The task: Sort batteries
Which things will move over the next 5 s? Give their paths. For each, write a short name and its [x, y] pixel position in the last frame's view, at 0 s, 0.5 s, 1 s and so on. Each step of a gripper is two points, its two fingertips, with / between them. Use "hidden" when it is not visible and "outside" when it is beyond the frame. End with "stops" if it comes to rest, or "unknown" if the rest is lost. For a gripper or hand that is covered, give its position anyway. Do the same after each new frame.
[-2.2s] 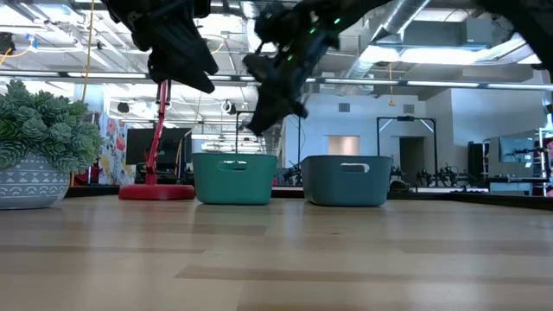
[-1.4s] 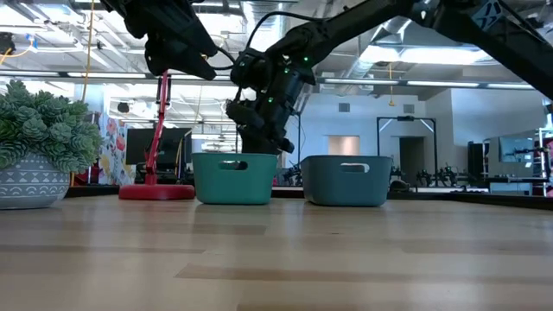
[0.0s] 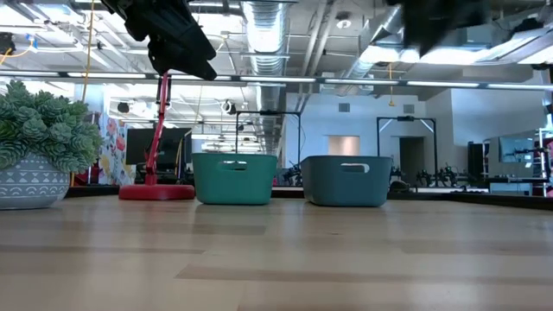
robot's right gripper: [396, 50]/[408, 61] outside outside outside outside outside outside outside outside outside outside

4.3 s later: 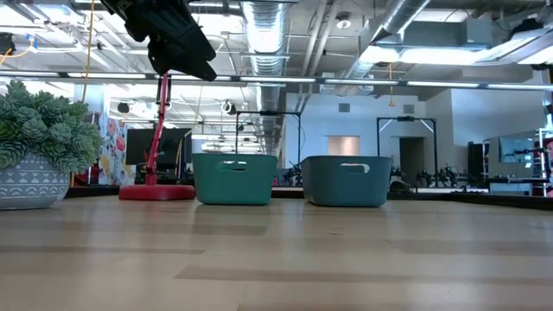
battery: hidden hidden [506, 166] [331, 108] [327, 137] hidden hidden hidden hidden hidden hidden
robot's right gripper: outside outside [543, 173]/[538, 174] [329, 109]/[330, 109] [327, 143]/[328, 143] [329, 185]/[332, 185] [325, 183]/[338, 185] [341, 88]/[352, 95] [528, 27]/[542, 32] outside outside

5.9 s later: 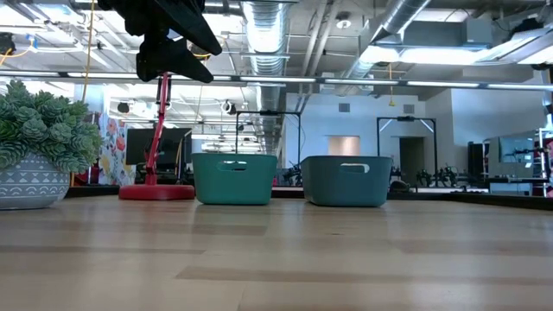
battery: hidden hidden hidden hidden [412, 124] [347, 120] hidden hidden hidden hidden hidden
robot's left gripper: [212, 78]/[219, 53] [212, 78]/[219, 53] [211, 78]/[218, 54] [209, 76]/[212, 50] [219, 86]/[220, 66] [230, 104]/[237, 91] [234, 104]/[243, 91] [234, 104]/[243, 91] [234, 104]/[243, 91] [230, 107]/[238, 95] [216, 117]/[223, 104]
robot's right gripper: outside outside outside outside [408, 119]/[410, 120] [343, 128]/[344, 129] [327, 179]/[327, 179] [327, 197]/[330, 198] [327, 193]/[333, 194] [337, 147]/[343, 149] [440, 111]/[450, 113]

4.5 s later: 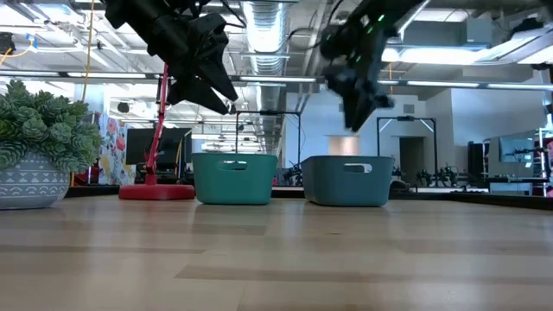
robot's left gripper: [229, 108]/[237, 96] [216, 117]/[223, 104] [215, 110]/[219, 96] [217, 102]/[223, 83] stops
robot's right gripper: [340, 140]/[346, 143] [451, 112]/[462, 113] outside outside outside outside outside [494, 173]/[494, 174] outside [468, 68]/[460, 89] outside

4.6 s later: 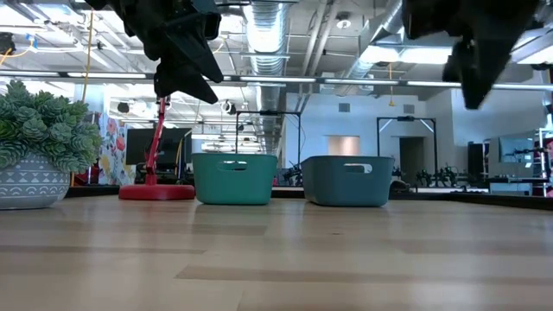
battery: hidden hidden hidden hidden hidden hidden hidden hidden [421, 141] [329, 118] [331, 150]
robot's left gripper: [215, 99]/[220, 81] [215, 100]/[219, 81] [215, 100]/[219, 82] [215, 99]/[220, 81] [216, 99]/[222, 80] [216, 99]/[222, 80] [216, 99]/[222, 79] [216, 98]/[221, 80] [219, 100]/[224, 84] [222, 103]/[225, 90] [223, 113]/[231, 104]
robot's right gripper: [477, 74]/[467, 98] outside outside outside outside outside outside outside [438, 148]/[444, 150] [307, 100]/[324, 114] [327, 154]/[337, 157]

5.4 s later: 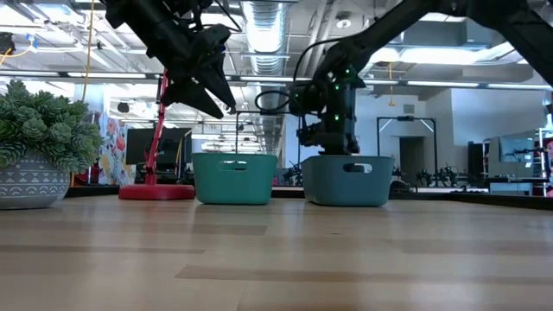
robot's left gripper: [222, 115]/[232, 105] [222, 115]/[232, 106] [227, 81]/[229, 71] [171, 78]/[165, 64] [140, 68]/[126, 53] [143, 89]/[131, 76] stops
robot's right gripper: [335, 186]/[340, 185] [336, 192]/[341, 191] [345, 192]/[350, 191] [347, 192]/[351, 191] [346, 192]/[353, 191] [322, 152]/[328, 154] [338, 135]/[340, 143] [337, 131]/[349, 141] [332, 129]/[341, 137] [339, 116]/[346, 126] [415, 144]/[417, 158]

